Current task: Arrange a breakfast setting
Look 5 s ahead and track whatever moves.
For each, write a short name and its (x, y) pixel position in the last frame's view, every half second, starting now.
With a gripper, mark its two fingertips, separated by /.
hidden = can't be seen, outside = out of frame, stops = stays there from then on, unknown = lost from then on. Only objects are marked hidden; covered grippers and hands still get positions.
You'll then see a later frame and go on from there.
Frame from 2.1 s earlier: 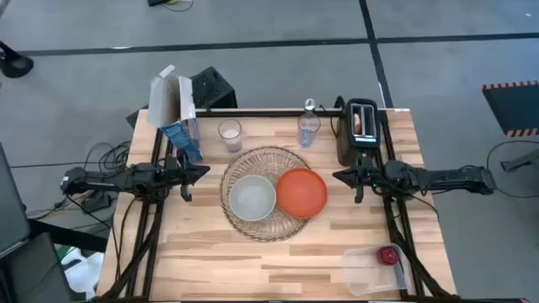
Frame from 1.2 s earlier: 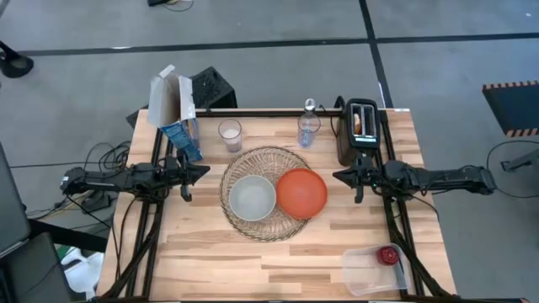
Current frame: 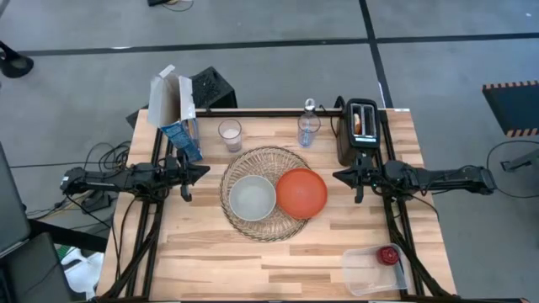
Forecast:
robot's left gripper: (211, 169)/(211, 169) (210, 172)/(210, 172) (216, 176)/(216, 176) (219, 169)/(219, 169) (195, 134)/(200, 140) (170, 115)/(184, 124) (174, 117)/(187, 127) (175, 119)/(188, 129) (179, 129)/(187, 137) (182, 131)/(183, 132) (181, 128)/(181, 128)

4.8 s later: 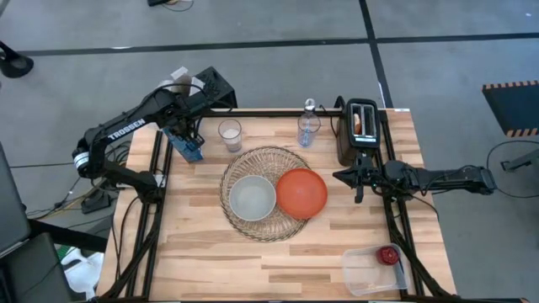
blue cereal box: (183, 118) (182, 102) (174, 79) (194, 74) (218, 75) (233, 85) (241, 92) (244, 95) (247, 99) (259, 111) (266, 121)
robot's left gripper: (182, 132)/(182, 132) (179, 119)/(179, 119) (173, 100)/(173, 100) (188, 97)/(188, 97) (206, 103)/(206, 103) (216, 114)/(216, 114) (217, 116)/(217, 116) (220, 119)/(220, 119) (222, 126)/(222, 126) (229, 136)/(229, 136) (231, 145)/(231, 145)
robot's right gripper: (333, 176)/(333, 174) (333, 176)/(333, 174) (333, 176)/(333, 174) (333, 176)/(333, 174) (333, 173)/(333, 171) (335, 164)/(336, 162) (333, 169)/(334, 157) (331, 167)/(334, 150) (332, 167)/(333, 149) (330, 171)/(330, 151) (329, 166)/(324, 146)

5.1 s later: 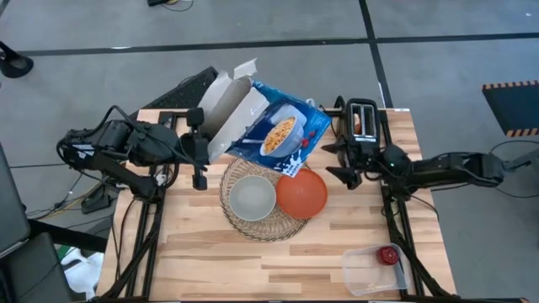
blue cereal box: (267, 123) (273, 130) (272, 129) (267, 122) (270, 124) (272, 123) (273, 125) (274, 128) (275, 130) (285, 142) (292, 153)
robot's left gripper: (231, 146)/(231, 146) (234, 149)/(234, 149) (233, 149)/(233, 149) (229, 138)/(229, 138) (236, 138)/(236, 138) (242, 139)/(242, 139) (243, 139)/(244, 143) (232, 145)/(235, 159) (207, 133)/(212, 146) (195, 127)/(200, 140) (212, 146)/(217, 158)
robot's right gripper: (325, 168)/(319, 147) (313, 160)/(303, 139) (309, 164)/(295, 142) (311, 161)/(295, 142) (305, 154)/(292, 136) (303, 150)/(292, 130) (302, 145)/(293, 130) (304, 143)/(296, 128) (312, 145)/(305, 130) (324, 155)/(317, 140) (332, 164)/(325, 150)

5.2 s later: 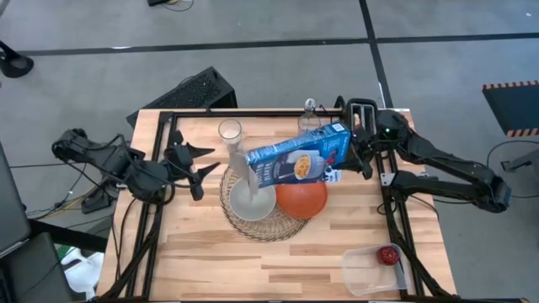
blue cereal box: (296, 157) (294, 160) (294, 165) (291, 169) (287, 170) (285, 171) (283, 171) stops
robot's left gripper: (215, 151)/(220, 162) (216, 153)/(221, 164) (216, 159)/(221, 170) (216, 160)/(221, 170) (216, 161)/(220, 171) (215, 161)/(220, 171) (215, 161)/(220, 171) (207, 156)/(212, 167) (201, 153)/(206, 164) stops
robot's right gripper: (332, 166)/(326, 151) (332, 167)/(326, 154) (332, 172)/(326, 158) (330, 175)/(325, 162) (325, 174)/(320, 160) (325, 171)/(321, 157) (323, 173)/(318, 158) (323, 171)/(318, 156) (318, 173)/(314, 159) stops

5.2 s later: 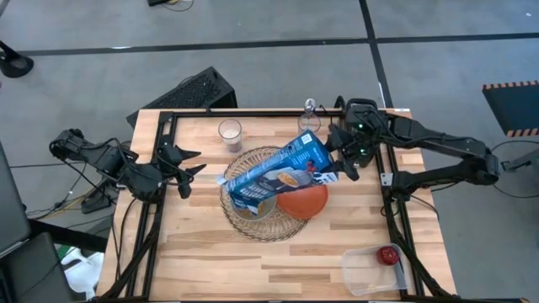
blue cereal box: (280, 172) (284, 171) (288, 172) (294, 169) (299, 169) (304, 170) (313, 160) (343, 135) (323, 119) (290, 105) (264, 103)
robot's left gripper: (201, 154)/(206, 164) (201, 154)/(206, 164) (201, 152)/(206, 162) (202, 151)/(207, 161) (209, 155)/(214, 165) (213, 157)/(219, 167) (215, 157)/(220, 167) (219, 153)/(224, 165) (222, 139)/(227, 150) (236, 143)/(242, 157) (239, 134)/(248, 160)
robot's right gripper: (320, 172)/(316, 156) (321, 173)/(316, 158) (329, 176)/(324, 161) (334, 176)/(329, 162) (335, 178)/(330, 164) (336, 179)/(330, 165) (341, 172)/(335, 157) (363, 158)/(358, 141) (368, 148)/(362, 129) (324, 130)/(318, 113) (299, 130)/(291, 113)

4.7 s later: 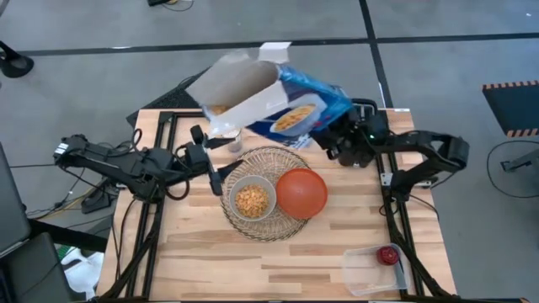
blue cereal box: (276, 99) (259, 103) (259, 96) (256, 105) (253, 107) (251, 105) (246, 106) (222, 98) (188, 88) (173, 85) (174, 90)
robot's left gripper: (236, 139)/(244, 159) (242, 137)/(249, 164) (243, 127)/(253, 153) (240, 118)/(253, 142) (247, 118)/(257, 140) (248, 121)/(255, 136) (247, 123)/(254, 136) (223, 118)/(232, 131) (188, 111)/(200, 119) (175, 111)/(187, 116) (170, 118)/(183, 122)
robot's right gripper: (311, 130)/(304, 112) (295, 130)/(286, 113) (293, 130)/(285, 112) (292, 133)/(284, 115) (288, 135)/(280, 117) (286, 135)/(279, 116) (291, 139)/(279, 116) (303, 128)/(289, 110) (304, 159)/(285, 143) (289, 180)/(271, 165) (278, 189)/(270, 170)

